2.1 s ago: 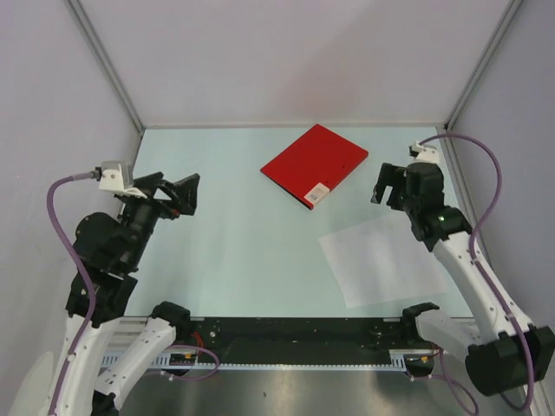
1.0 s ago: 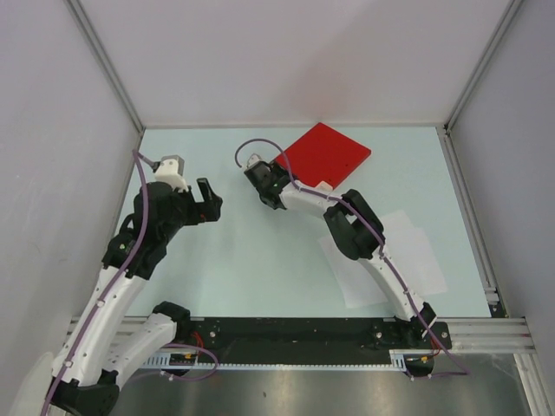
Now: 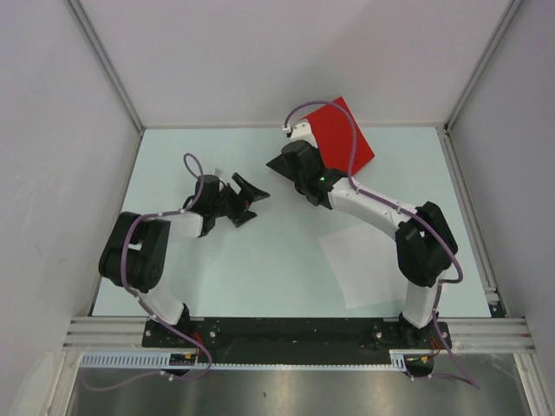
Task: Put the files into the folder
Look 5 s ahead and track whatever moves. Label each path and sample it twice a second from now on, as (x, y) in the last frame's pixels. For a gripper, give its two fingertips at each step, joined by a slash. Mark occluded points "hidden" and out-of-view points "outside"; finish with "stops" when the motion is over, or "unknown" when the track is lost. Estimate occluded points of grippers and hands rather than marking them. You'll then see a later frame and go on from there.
red folder with black interior: (323, 156) (327, 154) (331, 154) (322, 157) (260, 184) (249, 202) (248, 206) (248, 206) (244, 209) stops
robot's left gripper: (256, 213)/(268, 195) (291, 190)/(303, 174) (300, 202)/(313, 184) (291, 177)/(291, 177) (230, 209)/(230, 209) (195, 243)/(214, 226) (234, 190)/(254, 179) (244, 204)/(248, 202) (243, 214)/(248, 210) (234, 192)/(241, 187) (242, 196)/(245, 194)
robot's right gripper: (316, 161)/(316, 161) (325, 176)/(325, 176) (340, 178)/(340, 178) (341, 186)/(341, 186) (312, 210)/(312, 210) (285, 216)/(295, 215) (265, 204)/(277, 203) (257, 196)/(261, 196) (247, 193)/(253, 193) (259, 210)/(261, 211) (253, 212)/(255, 213)

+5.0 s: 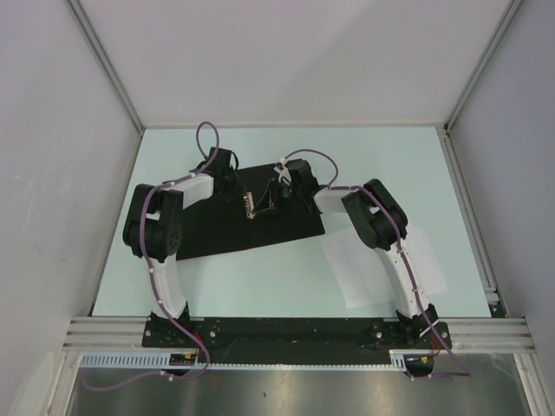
robot's left gripper: (242, 196)/(245, 194) (243, 195)/(243, 195) (243, 195)/(243, 194) (241, 196)/(241, 196) (242, 196)/(242, 196) (231, 200)/(240, 196) (244, 219)/(244, 219) (244, 219)/(244, 219) (242, 221)/(242, 221) (246, 212)/(246, 212) (246, 212)/(246, 212)

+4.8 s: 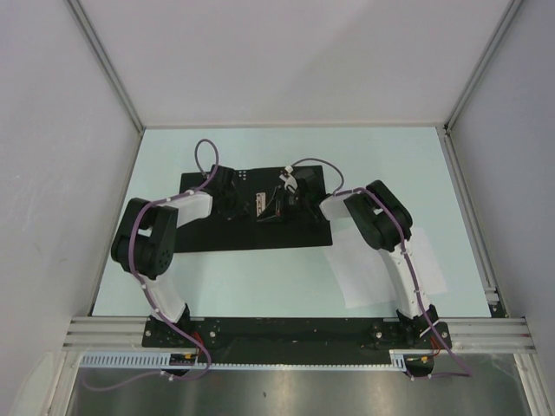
robot's left gripper: (246, 212)/(246, 212) (246, 212)/(246, 212) (244, 213)/(245, 212) (254, 190)/(258, 189) (256, 195)/(258, 194) (253, 190)/(254, 189) (252, 195)/(253, 194) stops

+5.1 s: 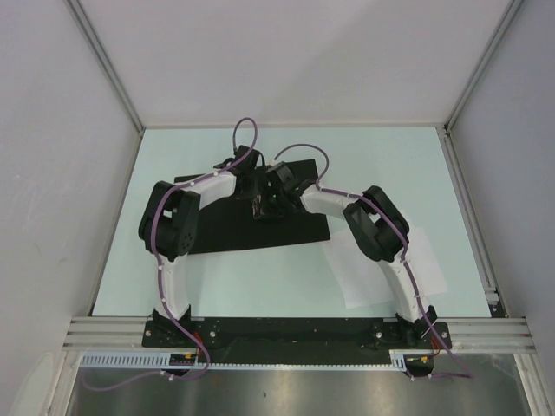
robot's left gripper: (252, 197)/(252, 197) (253, 198)/(253, 198) (239, 199)/(255, 198) (228, 230)/(233, 228) (235, 234)/(239, 233) (235, 234)/(240, 233) (236, 232)/(252, 228) (318, 222)/(334, 223) (373, 244)/(387, 248) (371, 247)/(386, 248) (378, 245)/(393, 245)
robot's right gripper: (260, 218)/(260, 218) (261, 213)/(261, 213) (262, 210)/(262, 210) (259, 208)/(259, 208) (248, 197)/(253, 201) (241, 182)/(248, 186) (248, 179)/(258, 183) (352, 185)/(376, 197) (413, 248)/(430, 275) (426, 265)/(435, 295) (417, 247)/(426, 276)

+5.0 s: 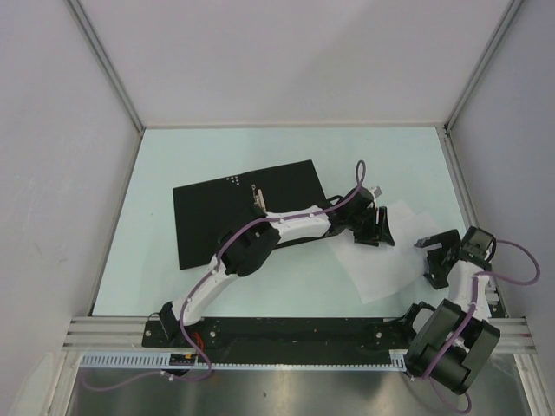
white paper sheet: (388, 254) (388, 251) (388, 248) (388, 247) (388, 246) (398, 238) (324, 189) (305, 198) (309, 208) (308, 207) (302, 208)
robot's left gripper: (378, 245)/(393, 245) (380, 245)/(395, 245) (380, 245)/(395, 244) (380, 244)/(394, 244) (380, 244)/(394, 244) (355, 233)/(373, 231) (275, 184)/(291, 182) (240, 212)/(259, 204) (238, 221)/(257, 212) (238, 225)/(257, 216) (238, 226)/(257, 217)
robot's right gripper: (416, 246)/(425, 274) (402, 241)/(414, 266) (399, 234)/(412, 258) (403, 238)/(413, 256) (408, 246)/(413, 255) (418, 222)/(418, 222) (318, 179)/(318, 179) (324, 186)/(324, 186) (329, 204)/(329, 204) (318, 204)/(318, 204) (316, 197)/(316, 197)

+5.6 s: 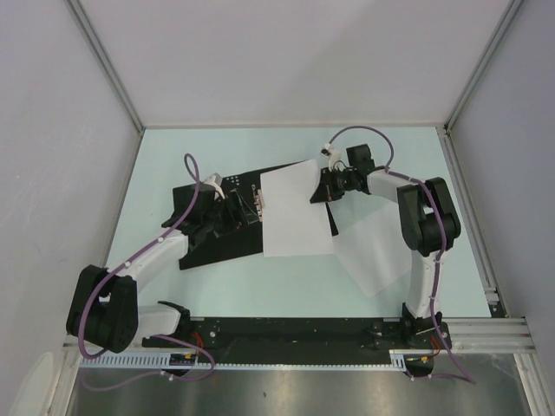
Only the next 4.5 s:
robot's left gripper: (238, 226)/(257, 217) (237, 226)/(256, 218) (237, 226)/(256, 218) (237, 227)/(256, 218) (237, 227)/(256, 219) (237, 228)/(256, 220) (241, 225)/(260, 217) (340, 210)/(357, 213) (367, 231)/(384, 234) (363, 232)/(381, 233)
robot's right gripper: (311, 201)/(311, 201) (307, 195)/(307, 195) (307, 194)/(307, 194) (305, 192)/(305, 192) (307, 189)/(307, 189) (304, 191)/(305, 190) (317, 176)/(341, 173) (409, 209)/(433, 228) (416, 242)/(434, 267) (406, 231)/(422, 254)

